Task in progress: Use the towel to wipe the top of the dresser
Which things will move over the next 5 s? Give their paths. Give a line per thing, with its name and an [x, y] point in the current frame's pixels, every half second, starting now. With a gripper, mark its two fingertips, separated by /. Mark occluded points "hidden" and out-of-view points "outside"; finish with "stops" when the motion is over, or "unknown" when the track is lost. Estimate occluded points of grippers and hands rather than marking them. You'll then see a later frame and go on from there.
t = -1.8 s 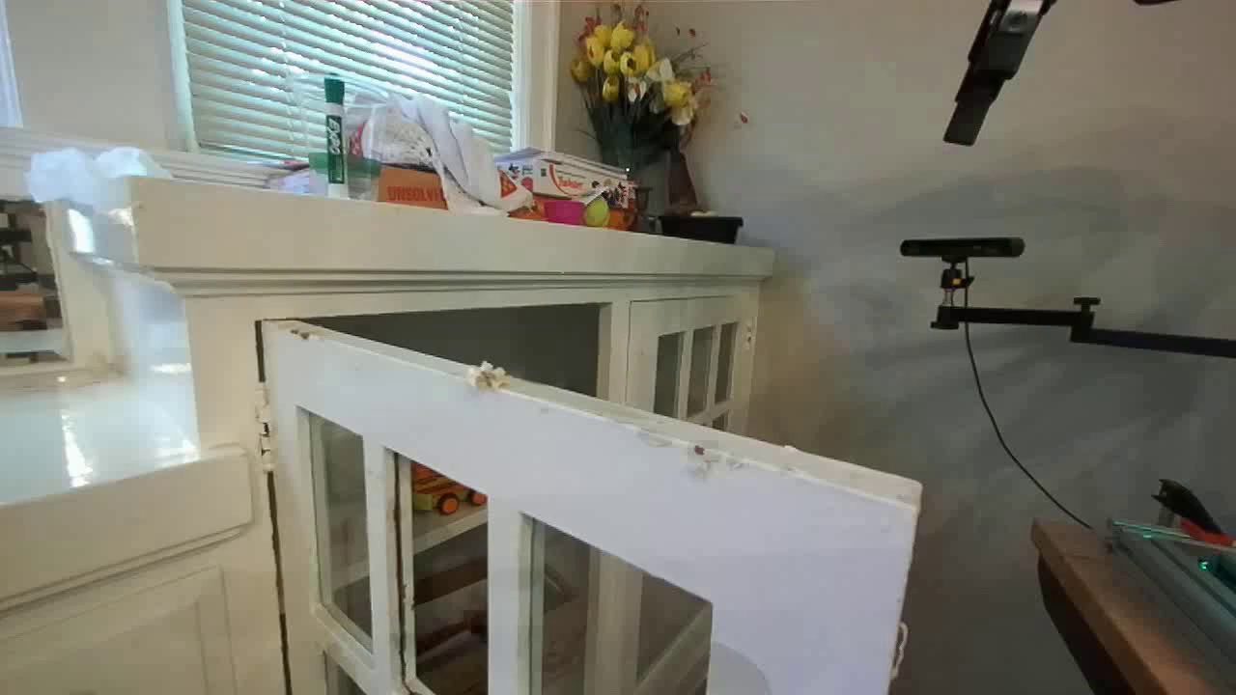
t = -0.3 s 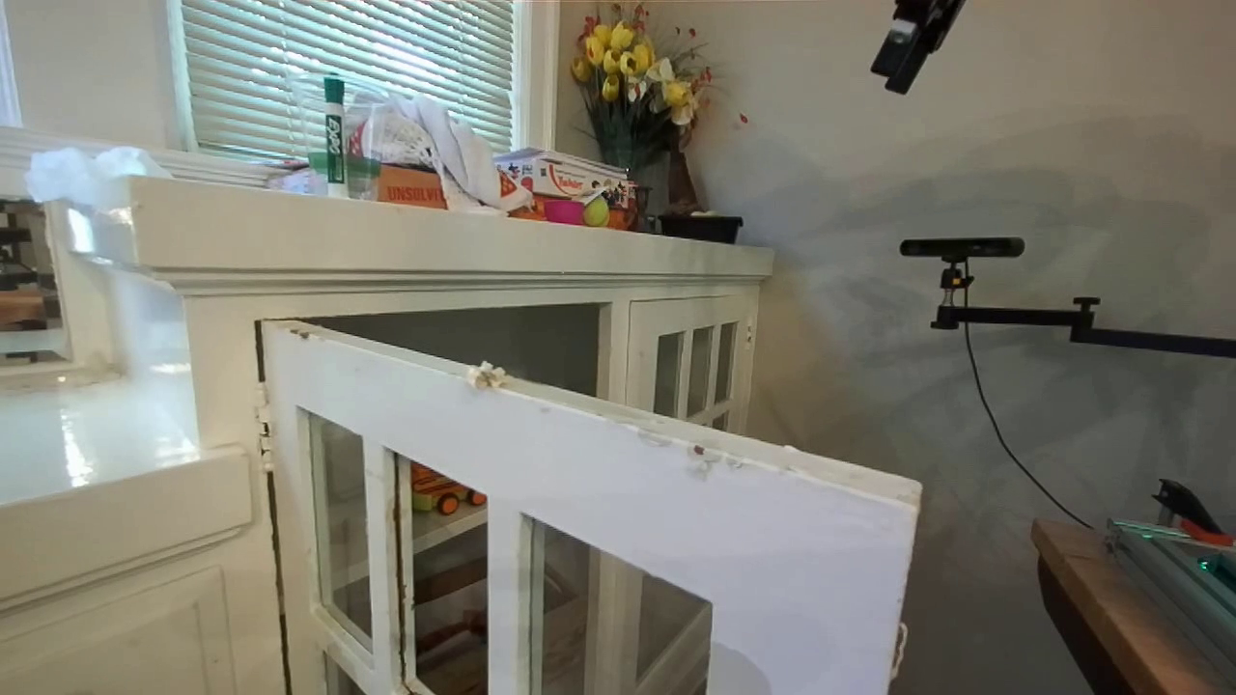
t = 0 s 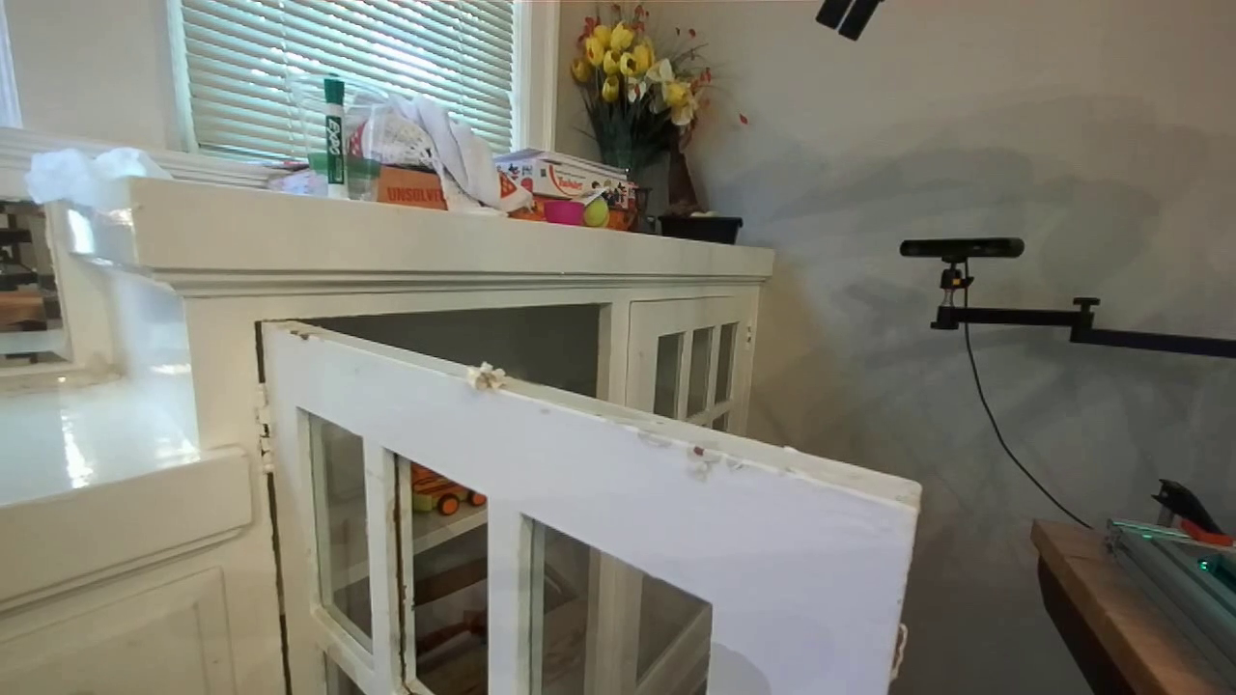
gripper: [846, 40]/[826, 29] [818, 20]/[796, 8] [811, 14]/[788, 0] outside outside outside outside outside [598, 28]/[569, 1] [546, 60]/[520, 34] [527, 62]/[503, 33]

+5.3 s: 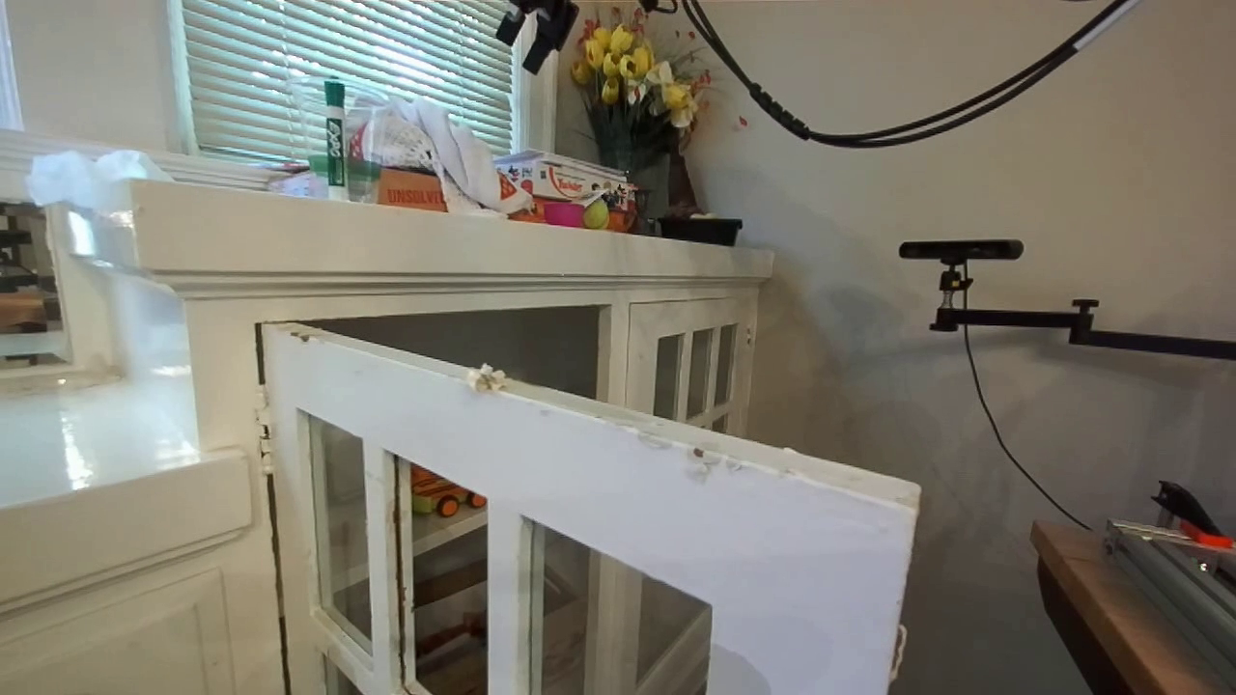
white towel with orange print: [440, 151] [440, 151] [440, 151] [440, 151] [440, 151] [440, 151] [440, 151] [440, 148] [433, 122] [422, 82] [445, 114]
gripper: [530, 71]/[505, 45] [515, 132]/[491, 119] [466, 102]/[446, 96] [456, 114]/[434, 110] [450, 140]/[430, 140] [445, 146]/[432, 146] [442, 148]/[434, 149] [438, 149]/[436, 149] [435, 103]/[432, 103] [436, 7]/[433, 7] [467, 27]/[464, 25]

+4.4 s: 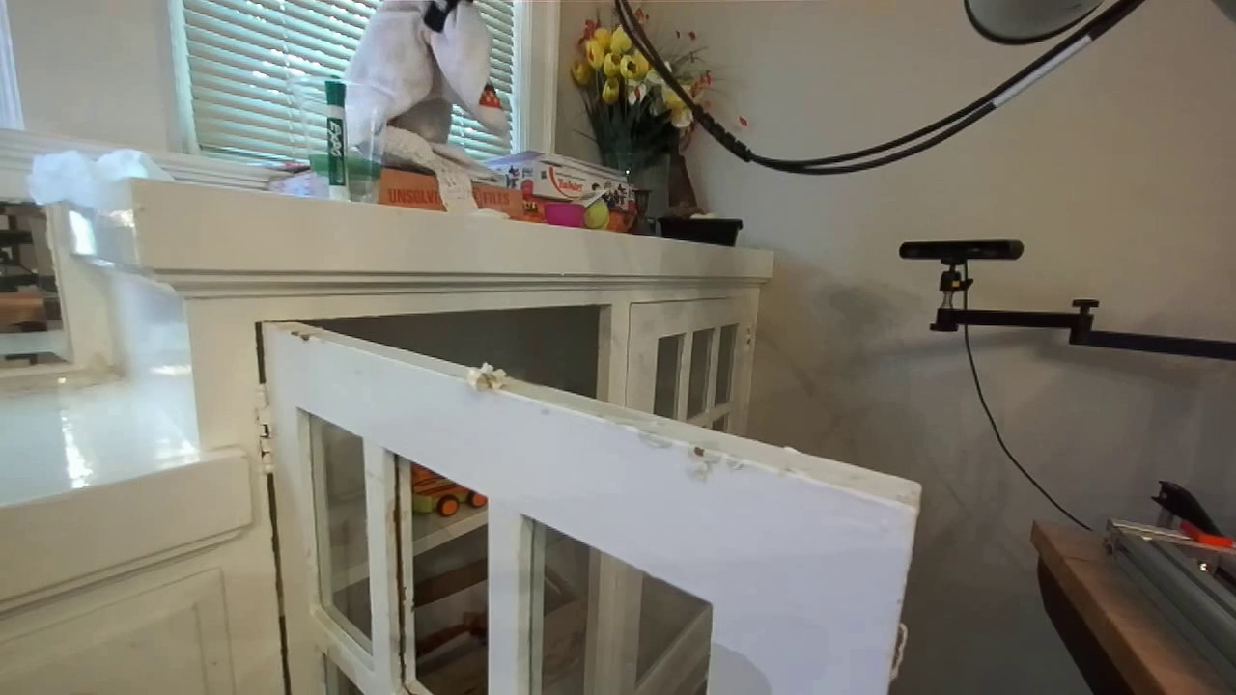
white towel with orange print: [417, 75] [441, 108] [464, 140] [486, 168] [500, 177] [515, 186] [526, 193] [494, 188] [453, 181] [461, 181] [500, 189]
gripper: [435, 28]/[432, 27] [460, 14]/[456, 12] [492, 86]/[489, 83] [515, 167]/[512, 164] [525, 208]/[522, 205] [545, 219]/[541, 217] [579, 220]/[575, 220] [535, 217]/[532, 216] [467, 201]/[465, 199] [497, 215]/[494, 213] [543, 220]/[540, 219]

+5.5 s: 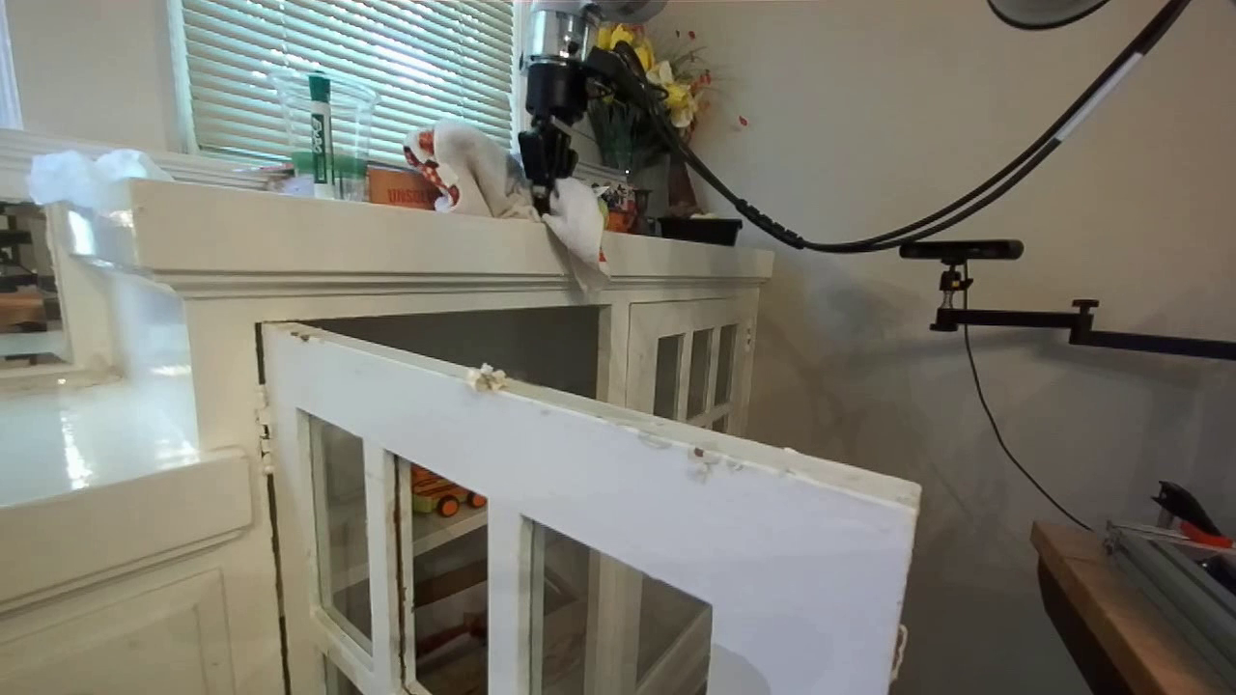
white towel with orange print: [504, 189] [432, 175] [420, 172] [442, 177] [465, 178] [457, 153] [450, 128] [464, 153] [446, 158] stops
clear plastic cup: [326, 133] [287, 126] [261, 120] stops
green marker: [322, 137] [283, 128] [253, 124] stops
flat orange box: [419, 189] [403, 187] stops
gripper: [545, 219]/[542, 218] [470, 199]/[468, 197] [460, 200]/[459, 198] [493, 213]/[492, 210] [515, 213]/[514, 210] [494, 146]/[493, 144] [486, 71]/[484, 72] [504, 128]/[502, 131] [490, 129]/[479, 140] [449, 33]/[420, 18] outside

